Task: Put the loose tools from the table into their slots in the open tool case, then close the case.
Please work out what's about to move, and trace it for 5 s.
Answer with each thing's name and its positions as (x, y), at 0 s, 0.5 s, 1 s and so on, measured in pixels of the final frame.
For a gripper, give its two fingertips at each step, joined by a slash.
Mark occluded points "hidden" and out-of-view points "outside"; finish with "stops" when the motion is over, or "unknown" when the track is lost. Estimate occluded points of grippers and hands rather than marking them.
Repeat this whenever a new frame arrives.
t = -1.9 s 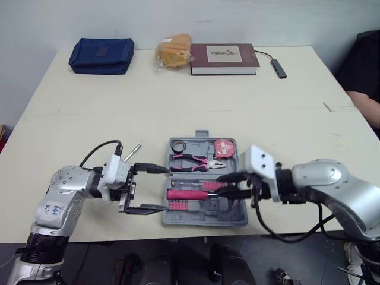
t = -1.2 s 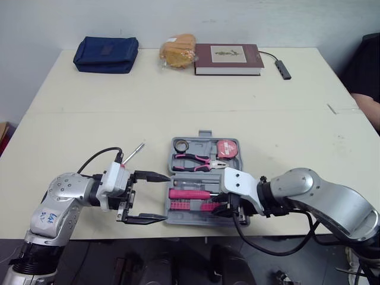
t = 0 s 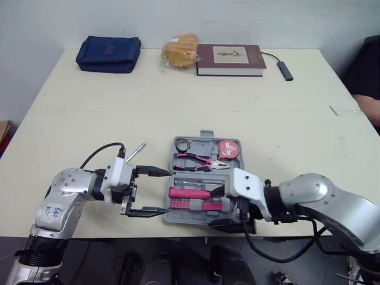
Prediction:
pink-handled screwdriver: (121, 167) (121, 167) (121, 167) (121, 167) (119, 169) (116, 171) (120, 165) (129, 162) (156, 181) (182, 200) (203, 216)
left gripper: (173, 174)/(170, 210) (174, 172)/(172, 207) (166, 168)/(166, 202) (82, 162)/(100, 184) (75, 160)/(95, 179) (91, 160)/(109, 177) (106, 162)/(118, 173) (122, 167)/(128, 173) (146, 180)/(150, 191) (170, 193)/(172, 209) (190, 204)/(190, 222)
right gripper: (210, 194)/(208, 224) (214, 202)/(214, 211) (214, 205)/(215, 208) (313, 174)/(295, 196) (324, 166)/(302, 195) (307, 166)/(287, 198) (285, 165)/(269, 200) (267, 167)/(255, 204) (272, 179)/(259, 216) (276, 191)/(262, 228) (280, 201)/(265, 238)

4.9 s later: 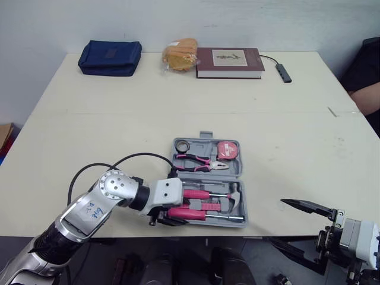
pink bit holder: (211, 207) (211, 207) (211, 207) (211, 207) (211, 207) (212, 208) (213, 209) (213, 203) (214, 197) (215, 194) (216, 193)
pink-handled screwdriver: (203, 216) (203, 216) (203, 216) (203, 216) (203, 216) (204, 217) (206, 219) (206, 212) (206, 205) (208, 203) (209, 202)
grey plastic tool case: (206, 182) (206, 182) (206, 182) (206, 182) (206, 182) (207, 184) (208, 184) (207, 179) (208, 174) (211, 171) (211, 170)
left gripper: (189, 204)/(189, 223) (194, 206)/(194, 217) (198, 208)/(199, 211) (203, 212)/(203, 216) (205, 207)/(205, 210) (177, 182)/(177, 184) (171, 175)/(170, 178) (177, 171)/(174, 175) (173, 159)/(176, 165) (166, 146)/(178, 156) (165, 144)/(180, 150)
right gripper: (280, 200)/(265, 238) (279, 202)/(265, 240) (278, 205)/(265, 242) (280, 205)/(266, 242) (289, 188)/(270, 214) (263, 186)/(257, 195) (245, 180)/(245, 182) (238, 172)/(239, 176) (240, 164)/(240, 168) (244, 156)/(243, 158) (239, 154)/(237, 157)

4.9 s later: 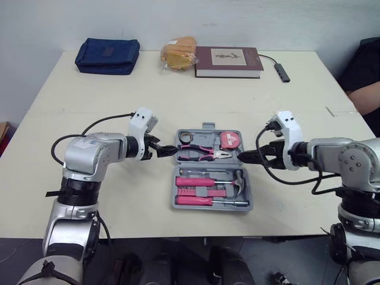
pink bit holder: (216, 193) (216, 193) (216, 193) (215, 191) (219, 178) (219, 181) hidden hidden hidden hidden hidden
pink-handled screwdriver: (209, 202) (209, 202) (209, 202) (207, 199) (211, 185) (210, 188) hidden hidden hidden hidden hidden
grey plastic tool case: (211, 170) (211, 170) (211, 170) (210, 166) (217, 152) (218, 167) (217, 175) (217, 179) (218, 175) (214, 171) (217, 170)
left gripper: (163, 141)/(179, 150) (176, 155)/(184, 150) (176, 154)/(183, 149) (179, 150)/(182, 144) (182, 129)/(186, 133) (173, 140)/(180, 150) (166, 140)/(171, 149) (180, 135)/(180, 138) (197, 147)/(197, 150) (186, 164)/(185, 168) (193, 155)/(193, 158)
right gripper: (239, 154)/(237, 157) (237, 154)/(236, 158) (238, 152)/(237, 157) (239, 146)/(239, 153) (249, 138)/(246, 142) (261, 156)/(250, 161) (265, 179)/(256, 186) (258, 211)/(256, 214) (242, 201)/(241, 204) (239, 175)/(238, 178) (249, 176)/(248, 179)

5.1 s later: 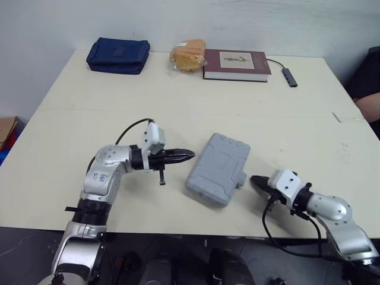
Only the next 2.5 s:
left gripper: (194, 153)/(195, 156) (226, 163)/(227, 166) (231, 163)/(232, 166) (229, 159)/(230, 162) (213, 153)/(214, 156) (198, 148)/(198, 151)
right gripper: (251, 176)/(250, 179) (249, 177)/(247, 179) (241, 175)/(240, 178) (234, 174)/(232, 177) (246, 177)/(245, 181) (259, 180)/(258, 186)

